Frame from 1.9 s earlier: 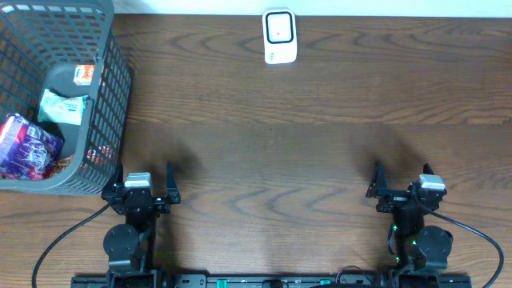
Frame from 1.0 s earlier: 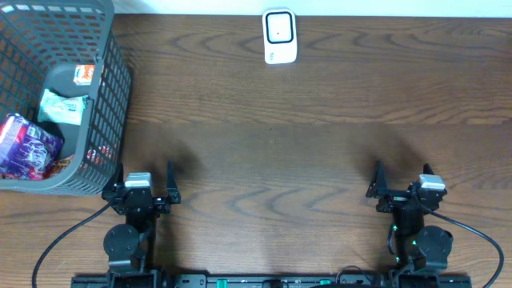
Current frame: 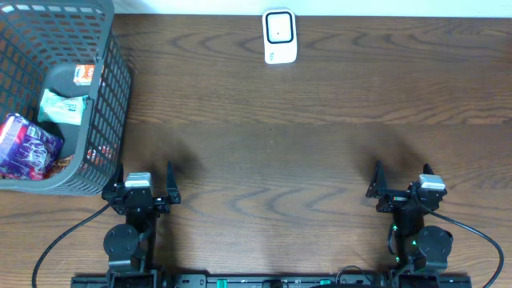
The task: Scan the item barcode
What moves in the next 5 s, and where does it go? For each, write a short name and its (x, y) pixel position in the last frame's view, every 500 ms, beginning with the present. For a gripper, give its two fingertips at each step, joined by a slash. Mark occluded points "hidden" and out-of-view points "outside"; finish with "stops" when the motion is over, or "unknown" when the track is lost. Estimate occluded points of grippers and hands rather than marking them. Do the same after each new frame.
robot's left gripper: (124, 164)/(168, 163) (124, 164)/(168, 163) (124, 164)/(168, 163) (124, 164)/(168, 163) (142, 162)/(182, 164) (167, 157)/(200, 191) (120, 116)/(170, 131) (97, 76)/(151, 70) outside/(21, 46) outside outside/(37, 134)

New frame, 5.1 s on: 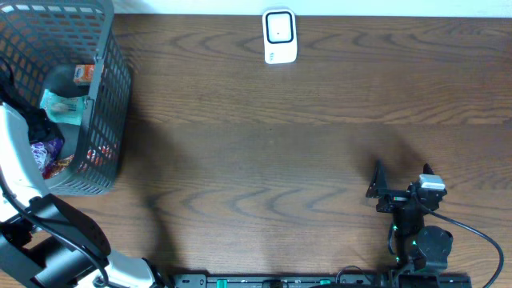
purple packet: (29, 148) (29, 148) (29, 133) (15, 59) (82, 29) (263, 97) (297, 153) (293, 148) stops
robot's left gripper: outside/(35, 136) outside/(37, 130) (23, 141)/(24, 140) outside (79, 9)/(81, 9) (256, 100)/(258, 100) (280, 141)/(299, 141) (257, 95)/(288, 92) (13, 61)/(65, 34) outside/(22, 107) (36, 169)/(57, 134)

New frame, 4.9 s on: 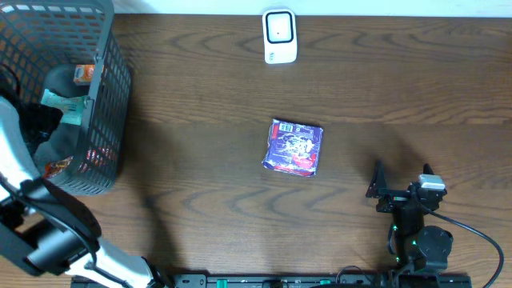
red candy bar: (78, 161) (78, 161) (78, 161) (74, 163) (35, 105) (118, 58) (241, 110) (243, 130) (247, 145) (250, 150) (250, 150)
robot's left gripper: (32, 168)/(53, 131) (53, 175)/(73, 142) (67, 179)/(87, 147) (82, 166)/(83, 165) (21, 98)/(21, 96) (126, 55)/(128, 54) (240, 102)/(242, 102) (243, 134)/(244, 134) (247, 140)/(258, 142) (231, 81)/(266, 91) (23, 60)/(72, 32)

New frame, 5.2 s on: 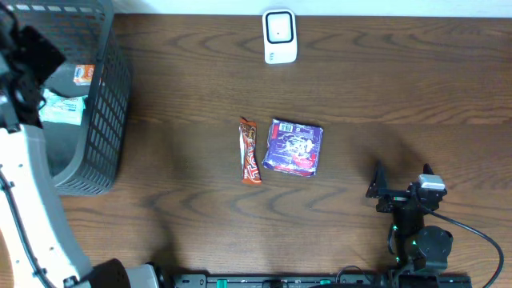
teal packet: (62, 107) (62, 107) (62, 107) (65, 111) (62, 112) (92, 79) (146, 28) (183, 81) (219, 134) (225, 144) (223, 144)
robot's left gripper: outside/(34, 50) (8, 103)/(43, 70) (36, 108)/(66, 81) (57, 119)/(78, 101) (69, 121)/(71, 120) (10, 66)/(11, 64) (152, 31)/(153, 30) (218, 102)/(220, 102) (219, 130)/(225, 131) (209, 104)/(232, 104) (83, 3)/outside

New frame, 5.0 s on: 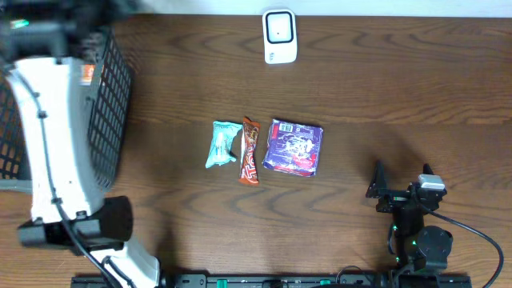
robot's left gripper: (83, 3)/outside (5, 52)/(24, 20) (50, 84)/(66, 60) (74, 80)/(90, 58) (74, 84)/(89, 64) (80, 97)/(93, 78) (90, 98)/(90, 97) (58, 86)/(67, 68) (76, 101)/(90, 77) (78, 101)/(80, 98) (31, 33)/(33, 29)

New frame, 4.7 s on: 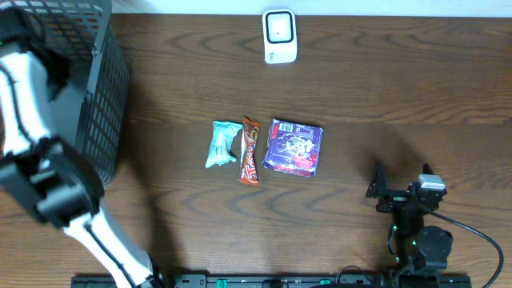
robot's left gripper: (52, 79)/(53, 77) (86, 41)/(88, 38) (228, 105)/(231, 105) (243, 133)/(259, 134) (231, 136)/(249, 136) (174, 129)/(213, 123) stops
robot's right gripper: (379, 162)/(422, 165) (379, 162)/(422, 165) (379, 162)/(422, 165) (379, 162)/(422, 165) (379, 162)/(422, 165) (379, 162)/(422, 165) (379, 162)/(422, 165) (379, 162)/(422, 165) (375, 160)/(417, 162) (337, 185)/(349, 175) (344, 196)/(351, 172)

